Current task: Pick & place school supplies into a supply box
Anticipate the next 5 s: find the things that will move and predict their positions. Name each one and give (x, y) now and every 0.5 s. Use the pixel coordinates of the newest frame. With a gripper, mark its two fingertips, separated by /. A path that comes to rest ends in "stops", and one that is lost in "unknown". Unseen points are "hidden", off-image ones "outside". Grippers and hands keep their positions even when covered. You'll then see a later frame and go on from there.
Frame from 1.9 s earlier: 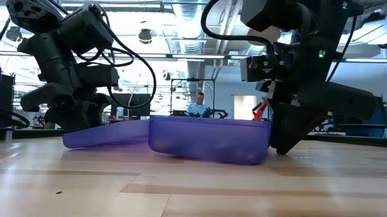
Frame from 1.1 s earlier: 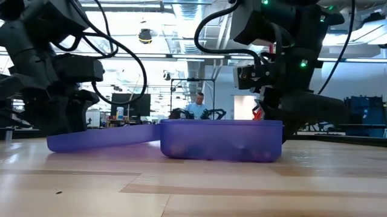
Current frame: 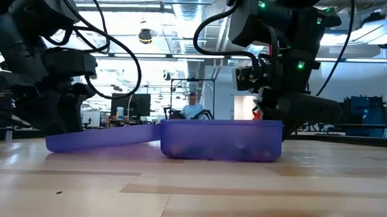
purple plastic supply box: (178, 139) (178, 139) (178, 139) (179, 139) (179, 139) (182, 136) (184, 132) (188, 129) (189, 125) (188, 121) (188, 116)
robot's left gripper: (81, 140)/(68, 144) (82, 140)/(69, 144) (92, 139)/(80, 143) (97, 137)/(86, 140) (97, 137)/(85, 140) (100, 126)/(89, 127) (103, 108)/(93, 108) (111, 101)/(101, 100) (112, 100)/(101, 99) (114, 77)/(104, 74) (119, 70)/(110, 66)

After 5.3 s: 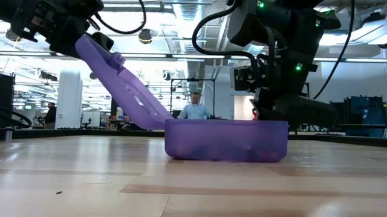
purple plastic supply box: (188, 115) (186, 112) (182, 107) (179, 105) (172, 103) (167, 102) (168, 101) (168, 102) (169, 105) (176, 114) (178, 120)
robot's left gripper: (121, 66)/(112, 62) (125, 60)/(116, 56) (128, 54)/(119, 50) (131, 49)/(123, 44) (134, 43)/(126, 39) (135, 42)/(127, 37) (149, 54)/(143, 51) (155, 54)/(150, 50) (163, 67)/(157, 64) (177, 82)/(173, 80) (177, 89)/(173, 86)
robot's right gripper: (263, 154)/(258, 149) (258, 154)/(254, 148) (249, 150)/(246, 144) (238, 146)/(236, 141) (236, 145)/(234, 140) (233, 143)/(231, 139) (229, 142)/(227, 137) (228, 141)/(226, 137) (224, 139)/(223, 135) (238, 121)/(237, 118) (244, 88)/(243, 86)

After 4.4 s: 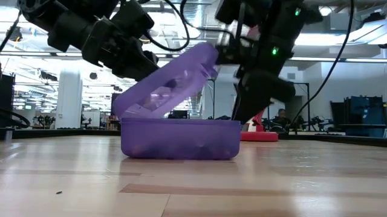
purple plastic supply box: (176, 113) (177, 119) (179, 125) (179, 130) (173, 131) (170, 131) (170, 131) (171, 131) (177, 131) (180, 131) (180, 131)
robot's left gripper: (177, 81)/(172, 78) (177, 86)/(172, 83) (175, 99)/(171, 97) (173, 103)/(169, 101) (172, 105)/(168, 103) (166, 106)/(161, 104) (135, 99)/(128, 97) (130, 131)/(124, 132) (143, 128)/(138, 128) (135, 134)/(129, 136) (140, 81)/(137, 78)
robot's right gripper: (235, 130)/(234, 127) (247, 92)/(246, 90) (223, 95)/(221, 94) (219, 114)/(218, 113) (221, 107)/(220, 105) (231, 112)/(231, 110) (230, 114)/(229, 112) (226, 112)/(225, 111) (232, 133)/(231, 131) (248, 142)/(246, 139) (247, 84)/(246, 83)

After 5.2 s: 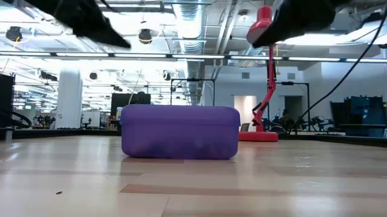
robot's left gripper: (134, 50)/(132, 48) (106, 38)/(109, 35) (104, 22)/(104, 18) (96, 23)/(92, 17) (98, 23)/(88, 16) (104, 43)/(97, 39) (105, 58)/(98, 54) (102, 50)/(95, 47) stops
robot's right gripper: (252, 50)/(251, 50) (274, 10)/(272, 11) (289, 19)/(285, 22) (296, 10)/(290, 15) (285, 7)/(281, 12) (287, 20)/(281, 25) (299, 33)/(293, 37) (299, 43)/(294, 46) (311, 42)/(306, 46) (320, 33)/(313, 37) (311, 50)/(305, 53)

